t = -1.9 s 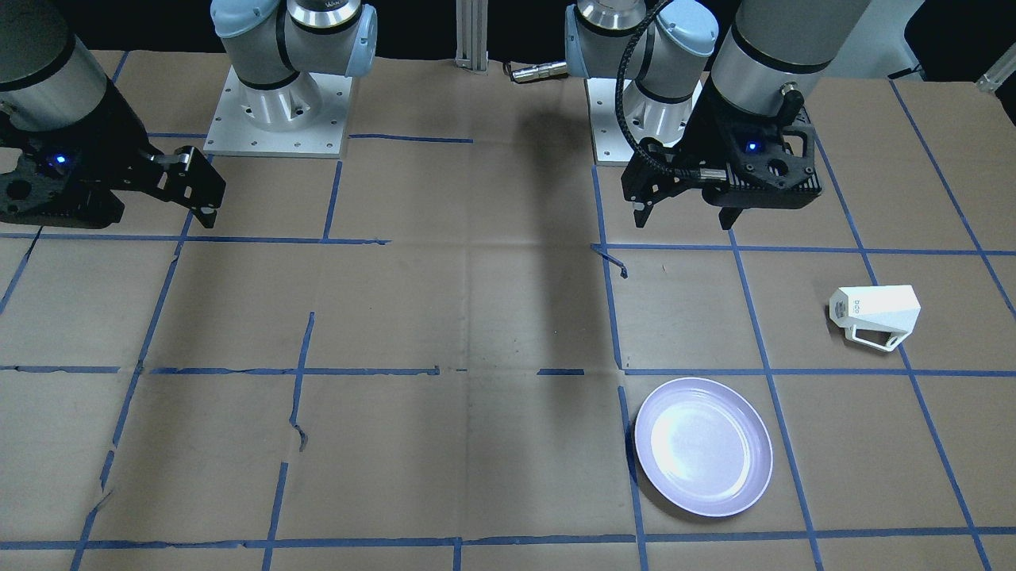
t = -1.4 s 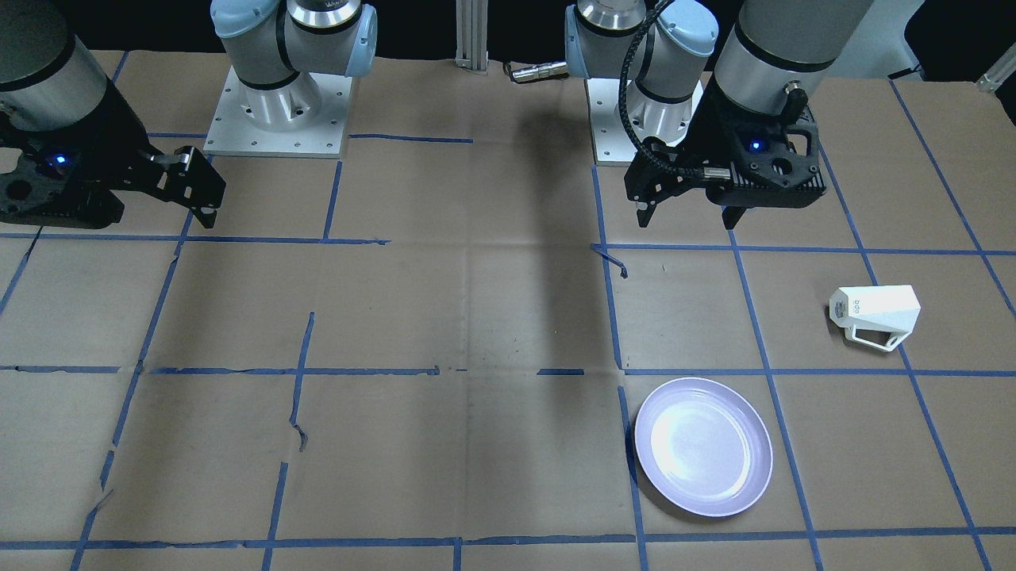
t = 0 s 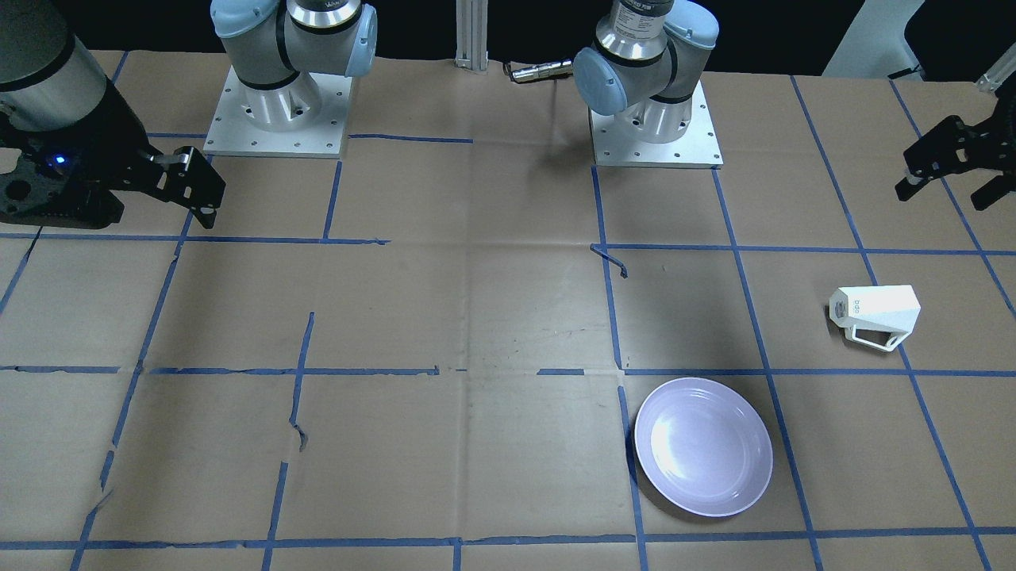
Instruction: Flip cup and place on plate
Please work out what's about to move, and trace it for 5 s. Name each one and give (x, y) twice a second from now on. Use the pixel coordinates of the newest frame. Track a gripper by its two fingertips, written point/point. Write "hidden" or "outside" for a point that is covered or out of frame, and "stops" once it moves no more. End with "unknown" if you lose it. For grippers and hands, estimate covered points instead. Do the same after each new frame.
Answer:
white faceted cup with handle: (875, 312) (875, 312) (875, 312) (875, 312) (875, 312) (875, 312) (885, 309) (895, 307) (893, 314) (853, 348) (812, 382)
robot's left gripper: (966, 207)/(896, 199) (988, 245)/(936, 239) (971, 291)/(938, 279) (942, 314)/(922, 300) (904, 312)/(893, 296) (891, 307)/(885, 293) (894, 299)/(892, 295) (911, 288)/(910, 286) (900, 295)/(897, 292) (855, 322)/(851, 320) (797, 366)/(791, 364)

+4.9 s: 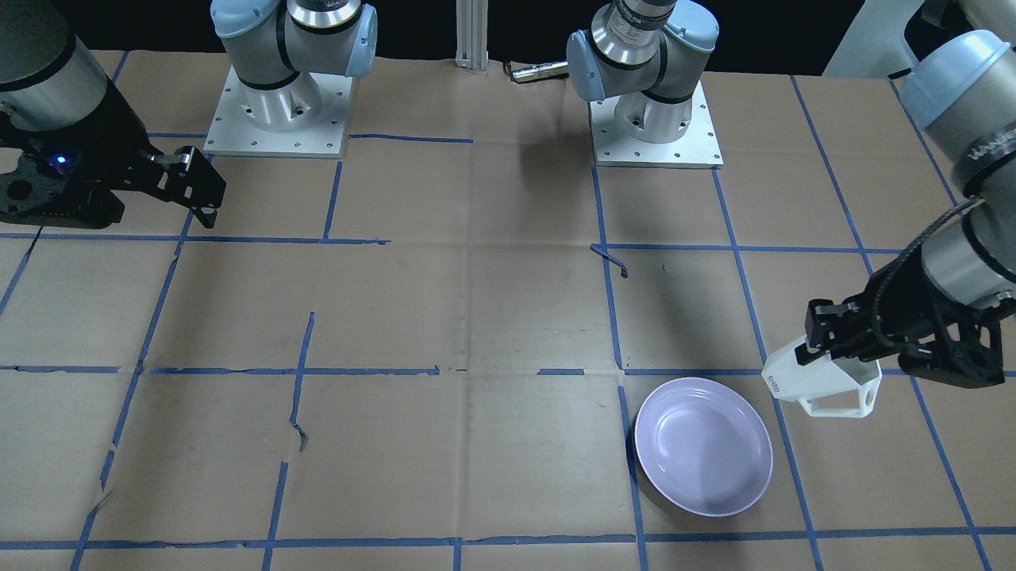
white faceted cup with handle: (819, 376) (775, 415) (747, 433) (728, 434) (721, 433) (716, 432) stops
robot's left gripper: (807, 358)/(802, 357) (752, 397)/(746, 396) (725, 425)/(719, 424) (711, 419)/(705, 419) (694, 422)/(689, 421) (697, 424)/(691, 423) (697, 425)/(690, 423) (716, 424)/(677, 415) (741, 383)/(672, 375) (747, 294)/(674, 290) (723, 246)/(647, 240)

